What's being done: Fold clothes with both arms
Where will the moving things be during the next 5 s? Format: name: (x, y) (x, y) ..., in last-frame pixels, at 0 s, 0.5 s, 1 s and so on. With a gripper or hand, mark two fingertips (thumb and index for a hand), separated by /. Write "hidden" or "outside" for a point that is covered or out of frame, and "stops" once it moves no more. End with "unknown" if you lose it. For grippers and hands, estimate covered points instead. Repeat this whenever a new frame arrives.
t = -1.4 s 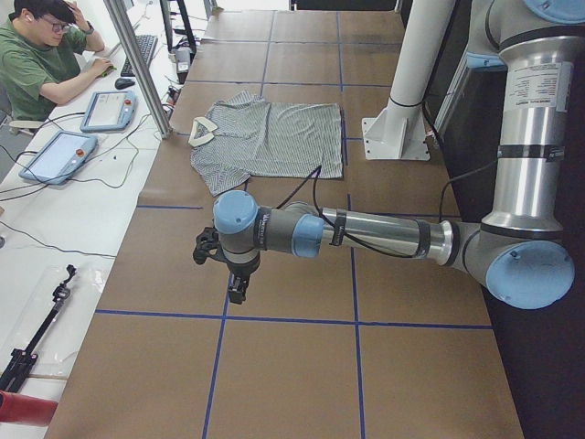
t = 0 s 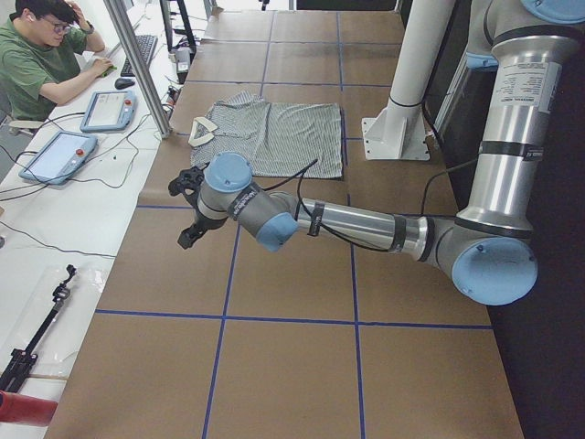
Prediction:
human hand on the right: (73, 15)/(68, 5) (73, 15)/(68, 5) (73, 15)/(68, 5) (73, 15)/(69, 5) (73, 14)/(67, 3) (72, 14)/(67, 4) (72, 23)/(68, 13) (72, 32)/(70, 23) (73, 37)/(71, 29) (75, 42)/(72, 32) (76, 46)/(73, 36)
robot's left gripper: (193, 246)/(217, 226) (172, 230)/(199, 212) (172, 225)/(199, 207) (174, 222)/(201, 205) (174, 223)/(201, 206) (174, 223)/(201, 206) (175, 224)/(201, 207) stops
robot's right gripper: (265, 12)/(262, 4) (254, 24)/(251, 17) (244, 58)/(245, 52) (241, 81)/(243, 75) (243, 90)/(244, 86) (245, 92)/(245, 89) (244, 93)/(245, 89) (244, 93)/(245, 90) (242, 91)/(242, 91) (236, 90)/(236, 90) (231, 100)/(231, 100)

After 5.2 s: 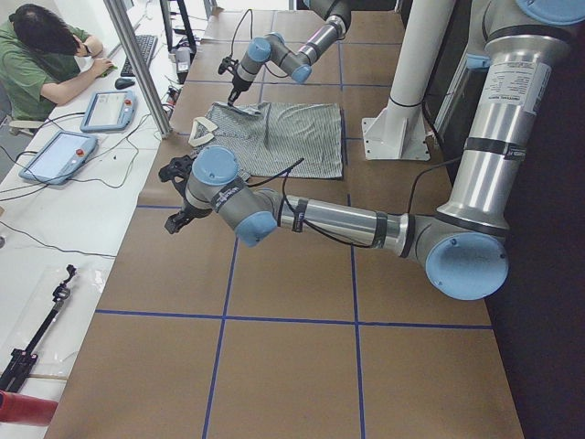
robot's left gripper: (176, 228)/(203, 211) (177, 230)/(203, 212) (176, 228)/(202, 210) (184, 208)/(208, 191) (196, 191)/(207, 173) (202, 189)/(206, 176) (206, 195)/(210, 184) (209, 196)/(213, 187) (210, 198)/(212, 190) (210, 197)/(212, 191) (211, 191)/(211, 191)
robot's right gripper: (230, 106)/(230, 106) (233, 115)/(233, 115) (227, 112)/(230, 102) (225, 75)/(224, 64) (233, 48)/(230, 40) stops

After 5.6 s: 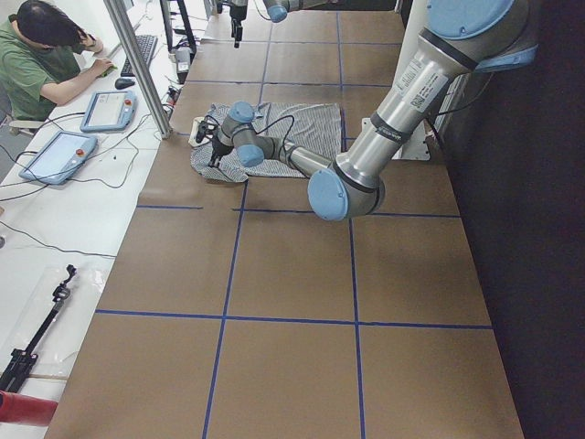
robot's left gripper: (211, 162)/(211, 162) (221, 142)/(221, 142) (223, 140)/(223, 138) (231, 134)/(236, 119) (261, 129)/(267, 112) (301, 147)/(305, 129) (327, 170)/(327, 158) (338, 179)/(337, 169) (342, 178)/(342, 170) stops
robot's right gripper: (237, 49)/(234, 39) (237, 50)/(234, 40) (238, 52)/(235, 43) (245, 63)/(245, 54) (281, 79)/(282, 72) (321, 95)/(323, 88) (331, 99)/(332, 92) stops

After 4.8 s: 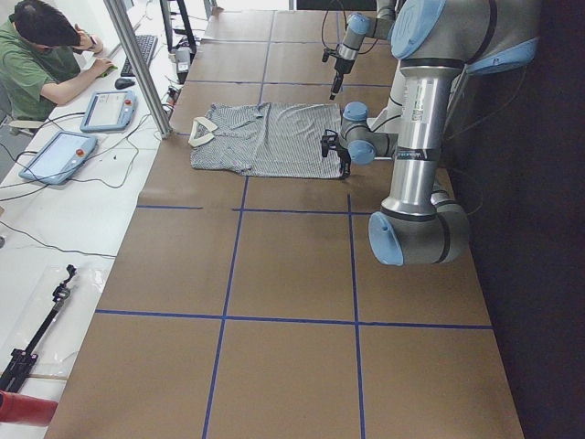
robot's left gripper: (342, 179)/(341, 172) (341, 178)/(341, 175) (339, 174)/(339, 174) (337, 171)/(337, 170) (337, 170)/(337, 170) (337, 170)/(337, 170) (337, 170)/(337, 170) (337, 165)/(337, 165) (346, 128)/(346, 128) (339, 109)/(339, 109) (301, 120)/(301, 119)
robot's right gripper: (331, 100)/(332, 93) (331, 100)/(332, 93) (333, 102)/(335, 96) (335, 106)/(337, 101) (334, 108)/(336, 102) (334, 109)/(335, 104) (334, 108)/(334, 107) (331, 103)/(331, 102) (339, 70)/(339, 70) (339, 52)/(339, 52) (303, 57)/(303, 56)

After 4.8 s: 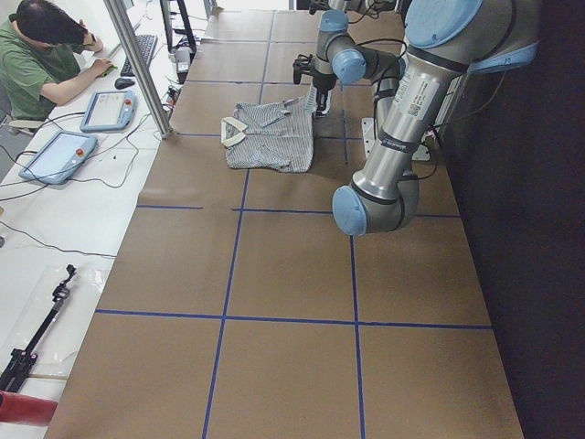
striped polo shirt: (273, 134) (269, 134) (265, 134) (263, 134) stops
robot's left gripper: (317, 115)/(318, 115) (282, 126)/(282, 126) (249, 142)/(249, 142) (231, 159)/(231, 159) (228, 162)/(229, 160) (230, 160)/(236, 147) (262, 162)/(268, 145) (287, 169)/(288, 157) (288, 173)/(289, 163) (290, 172)/(291, 164) (291, 167)/(291, 166)
robot's right gripper: (321, 56)/(321, 56) (280, 64)/(280, 64) (249, 85)/(249, 85) (239, 89)/(240, 89) (240, 92)/(240, 91) (236, 87)/(239, 78) (239, 72)/(240, 62) stops

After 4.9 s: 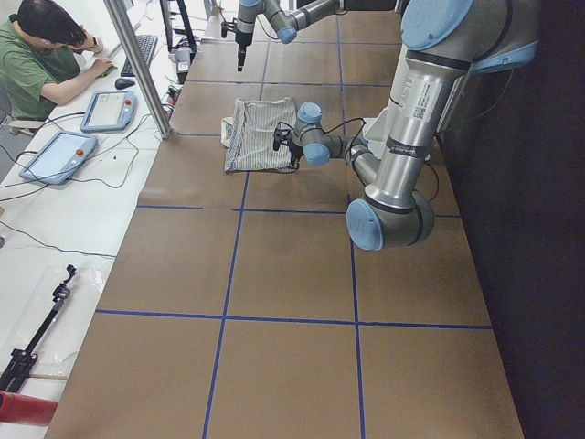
striped polo shirt: (261, 135) (256, 142) (251, 149) (238, 165) (235, 169) (232, 173) (230, 176) (230, 176) (230, 176) (233, 173) (239, 168)
robot's left gripper: (291, 168)/(291, 167) (284, 167)/(284, 167) (246, 184)/(246, 184) (192, 198)/(193, 198) (177, 215)/(180, 211) (172, 217)/(185, 203) (172, 215)/(186, 200) stops
robot's right gripper: (240, 72)/(241, 62) (240, 73)/(241, 62) (241, 74)/(242, 63) (241, 74)/(242, 64) (241, 79)/(242, 69) (228, 105)/(235, 97) (221, 136)/(230, 131) (223, 142)/(231, 136) (224, 142)/(231, 136) (227, 140)/(227, 140) (234, 129)/(235, 129)

